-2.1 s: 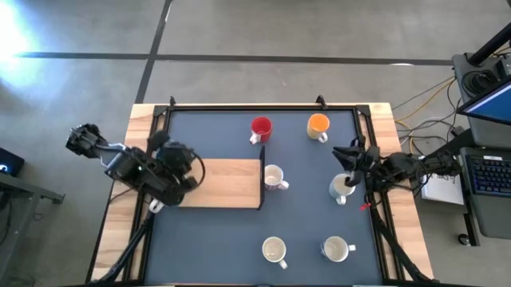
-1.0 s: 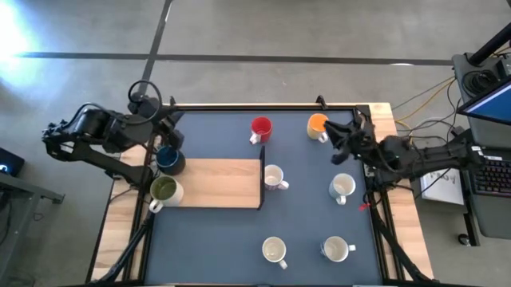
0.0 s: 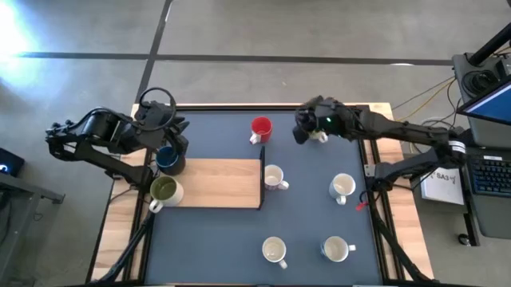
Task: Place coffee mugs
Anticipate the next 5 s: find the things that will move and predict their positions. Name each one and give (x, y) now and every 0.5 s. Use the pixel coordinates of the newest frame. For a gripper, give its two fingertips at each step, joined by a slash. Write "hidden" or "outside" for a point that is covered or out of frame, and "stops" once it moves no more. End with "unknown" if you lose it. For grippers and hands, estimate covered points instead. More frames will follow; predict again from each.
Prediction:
red mug with white handle: (260, 130) (260, 130) (260, 130) (260, 130) (260, 130) (256, 133) (251, 134) (242, 139) stops
robot's left gripper: (185, 119)/(188, 121) (183, 120)/(186, 123) (178, 121)/(181, 125) (177, 123)/(180, 126) (176, 123)/(179, 126) (176, 122)/(179, 126) (175, 122)/(178, 125) (175, 122)/(178, 125) (181, 128)/(184, 132) (191, 135)/(194, 138) (218, 144)/(221, 148)
robot's right gripper: (298, 113)/(299, 111) (280, 112)/(283, 110) (270, 113)/(275, 112) (267, 119)/(272, 118) (268, 120)/(270, 120) (262, 119)/(263, 119) (257, 122)/(258, 122) (247, 126)/(248, 126) (246, 125)/(247, 125) (249, 122)/(253, 121) (277, 119)/(282, 116)

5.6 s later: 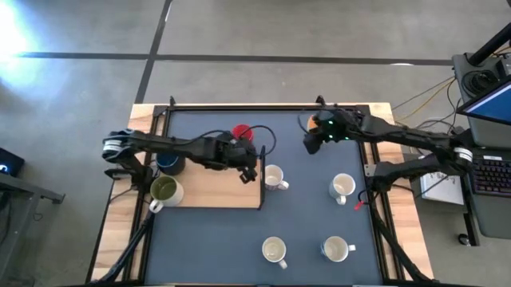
red mug with white handle: (242, 137) (242, 137) (242, 137) hidden hidden hidden hidden (219, 175) hidden hidden hidden
robot's left gripper: (246, 153)/(248, 156) (243, 143)/(245, 146) (242, 142)/(244, 145) (245, 144)/(245, 144) (243, 144)/(243, 144) (242, 163)/(242, 163) (229, 176)/(229, 177) (222, 187)/(222, 187) (207, 199)/(208, 199) (201, 197)/(201, 197) (199, 200)/(199, 200)
robot's right gripper: (305, 132)/(308, 129) (317, 140)/(319, 136) (323, 147)/(326, 143) (324, 148)/(326, 145) stops

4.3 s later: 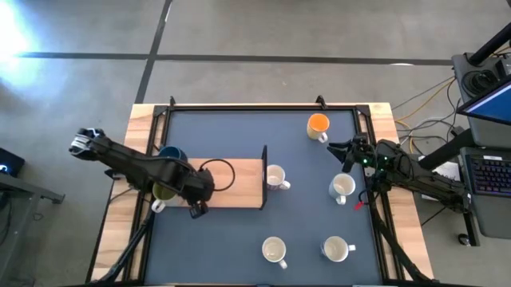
robot's left gripper: (201, 197)/(201, 197) (200, 198)/(201, 198) (199, 204)/(199, 204) (199, 201)/(199, 202) (199, 200)/(199, 201) (198, 198)/(199, 202) (195, 191)/(197, 197) (194, 182)/(195, 188) (217, 185)/(219, 190) (231, 174)/(233, 180) (234, 171)/(235, 177)
robot's right gripper: (327, 147)/(329, 145) (327, 147)/(329, 145) (327, 147)/(329, 145) (327, 147)/(329, 145) (327, 147)/(329, 145) (327, 147)/(329, 145) (327, 147)/(329, 145) (327, 147)/(329, 145) (330, 141)/(332, 138) (339, 128)/(341, 129) (343, 123)/(343, 125)

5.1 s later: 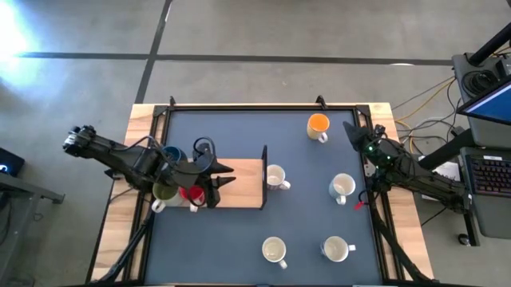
white mug with pink pattern: (276, 178) (276, 178) (276, 178) (276, 178) (276, 178) (276, 178) (277, 177) (279, 170) (279, 147) (268, 130) (253, 128)
robot's left gripper: (234, 171)/(236, 177) (234, 172)/(236, 178) (229, 173)/(230, 180) (222, 176)/(223, 182) (217, 178)/(217, 184) (211, 182)/(211, 189) (206, 184)/(206, 190) (202, 183)/(202, 189) (202, 177)/(202, 183) (202, 167)/(204, 173) (201, 167)/(203, 173)
robot's right gripper: (343, 123)/(343, 125) (341, 121)/(340, 123) (324, 127)/(326, 128) (307, 143)/(309, 143) (289, 159)/(292, 158) (280, 168)/(283, 166) (278, 174)/(281, 173) (281, 166)/(281, 166) (285, 142)/(285, 142) (274, 121)/(274, 121) (257, 119)/(257, 119)

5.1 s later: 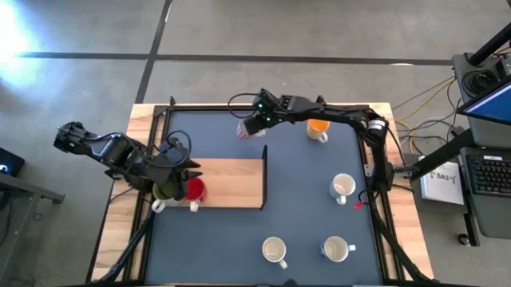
white mug with pink pattern: (250, 128) (245, 130) (240, 132) (235, 135) (235, 135) (235, 135) (235, 135) (235, 135) (235, 135) (235, 140) (228, 147)
robot's left gripper: (200, 167)/(202, 173) (197, 167)/(199, 173) (196, 168)/(197, 174) (196, 168)/(198, 174) (196, 165)/(198, 171) (198, 146)/(202, 150) (207, 139)/(211, 142) (222, 129)/(226, 132) (221, 127)/(225, 130) (227, 131)/(229, 132) (229, 131)/(230, 132)
robot's right gripper: (255, 120)/(255, 120) (246, 127)/(246, 127) (241, 128)/(242, 127) (243, 124)/(245, 123) (270, 124)/(273, 122) (290, 140)/(292, 138) (303, 149)/(305, 148) (307, 154)/(309, 153) stops

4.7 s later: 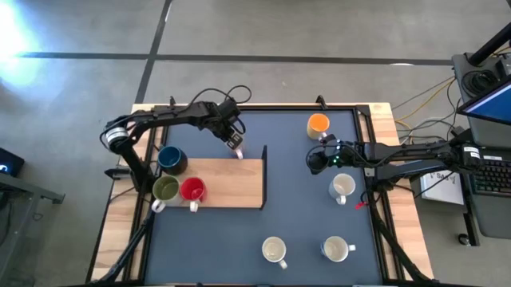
white mug with pink pattern: (236, 143) (223, 149) (210, 154) (202, 163) (199, 164) stops
robot's left gripper: (230, 135)/(230, 135) (226, 128)/(227, 128) (205, 142)/(205, 143) (198, 151)/(198, 151) (194, 151)/(194, 152) (191, 153)/(191, 153) (193, 154)/(194, 155) (189, 155)/(191, 157) (189, 153)/(190, 155) (189, 153)/(191, 154) (193, 151)/(194, 152)

